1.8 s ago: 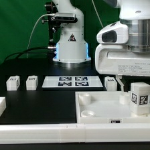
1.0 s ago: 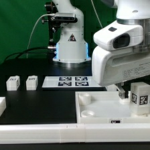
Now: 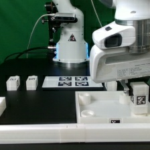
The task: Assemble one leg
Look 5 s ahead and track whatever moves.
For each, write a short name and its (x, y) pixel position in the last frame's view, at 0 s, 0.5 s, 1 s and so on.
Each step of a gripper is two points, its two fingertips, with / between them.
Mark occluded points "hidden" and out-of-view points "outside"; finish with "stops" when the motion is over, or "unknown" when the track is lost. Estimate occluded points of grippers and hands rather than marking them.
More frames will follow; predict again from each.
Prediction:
gripper: (132, 95)/(145, 92) (134, 93)/(148, 94) (140, 91)/outside (136, 89)/outside (132, 90)/outside (125, 94)/outside (124, 98)/(149, 91) (129, 97)/(145, 92) (131, 96)/(143, 93) (132, 94)/(146, 95) (135, 92)/(146, 96)

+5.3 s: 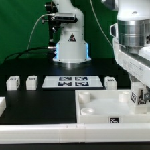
white square tabletop: (112, 106) (112, 106) (112, 106) (112, 106) (112, 106) (111, 106) (111, 106) (112, 106) (112, 103) (112, 103) (110, 107)
gripper: (137, 92)/(145, 97) (137, 91)/(146, 98) (129, 91)/outside (123, 96)/outside (123, 99)/outside (130, 98)/(144, 96) (130, 98)/(143, 96) (131, 96)/(144, 97) (135, 94)/(144, 99) (138, 93)/(141, 99) (141, 92)/(143, 101)

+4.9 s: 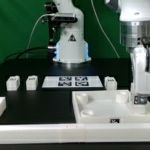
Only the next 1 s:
gripper: (140, 92)/(142, 100) (138, 90)/(146, 103) (131, 92)/outside

